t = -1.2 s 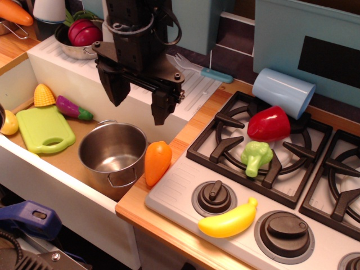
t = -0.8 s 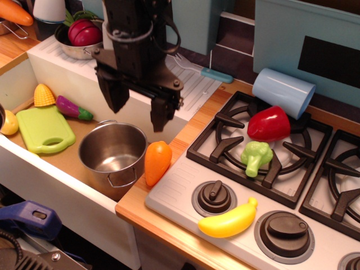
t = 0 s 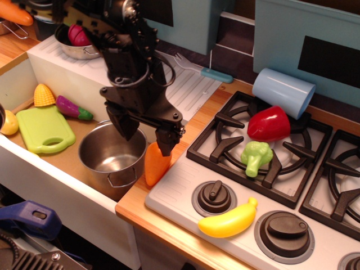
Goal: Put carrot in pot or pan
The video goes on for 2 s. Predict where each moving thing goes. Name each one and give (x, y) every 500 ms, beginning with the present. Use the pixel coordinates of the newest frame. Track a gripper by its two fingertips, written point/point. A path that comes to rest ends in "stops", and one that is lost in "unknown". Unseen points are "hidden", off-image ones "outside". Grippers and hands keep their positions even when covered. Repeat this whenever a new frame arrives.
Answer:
orange toy carrot: (157, 162) (156, 162) (154, 161) (147, 166) (118, 141)
black robot gripper: (128, 140)/(166, 155) (132, 151)/(169, 165) (137, 154)/(170, 165) (133, 162)/(163, 172) (109, 138)/(135, 151)

